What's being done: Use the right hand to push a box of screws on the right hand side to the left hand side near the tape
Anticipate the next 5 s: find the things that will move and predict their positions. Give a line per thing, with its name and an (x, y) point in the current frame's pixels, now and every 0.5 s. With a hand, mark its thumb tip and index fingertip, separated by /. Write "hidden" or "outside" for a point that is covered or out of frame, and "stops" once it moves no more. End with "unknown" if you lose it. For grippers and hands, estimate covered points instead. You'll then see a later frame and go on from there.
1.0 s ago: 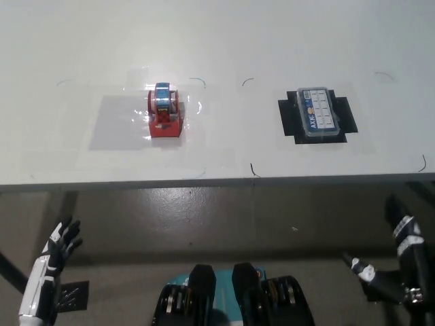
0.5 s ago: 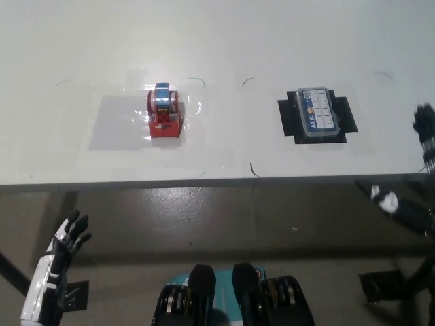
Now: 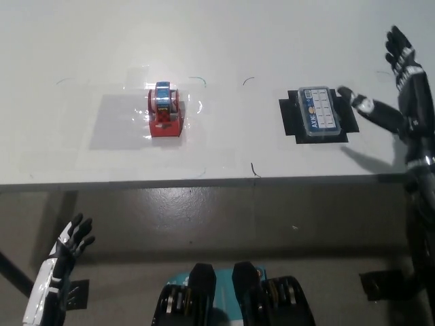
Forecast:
clear plastic box of screws: (318, 111) (318, 111) (318, 111) (318, 111) (311, 111) (287, 115) (262, 120) (231, 127) (215, 130) (203, 134) (200, 134)
left hand: (80, 215)/(90, 220) (82, 220)/(92, 224) (82, 215)/(92, 219) (81, 211)/(92, 216) (82, 204)/(93, 209) (82, 202)/(92, 206) (80, 199)/(90, 203) (80, 197)/(90, 201) (77, 191)/(89, 195) (76, 185)/(88, 189) (75, 182)/(88, 186)
right hand: (340, 90)/(394, 27) (317, 95)/(357, 58) (311, 88)/(351, 57) (299, 96)/(338, 71) (292, 94)/(332, 73) (271, 95)/(311, 75) (245, 101)/(284, 79) (214, 106)/(252, 84) (199, 106)/(236, 87) (200, 95)/(234, 94) (205, 90)/(238, 96)

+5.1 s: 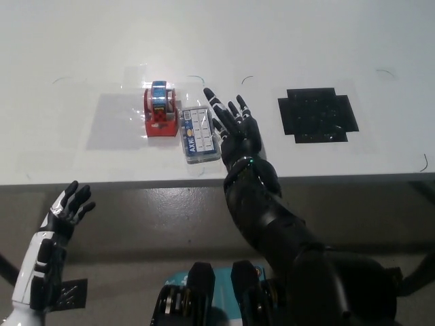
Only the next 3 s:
left hand: (75, 182)/(88, 186) (72, 184)/(85, 188) (75, 186)/(87, 189) (67, 174)/(80, 178) (59, 165)/(71, 169) (64, 182)/(74, 187) (69, 194)/(76, 195)
right hand: (206, 90)/(239, 96) (249, 39)/(298, 26) (326, 81)/(381, 55) (352, 190)/(410, 144) (338, 264)/(388, 205) (315, 268)/(355, 213) (326, 259)/(368, 209)

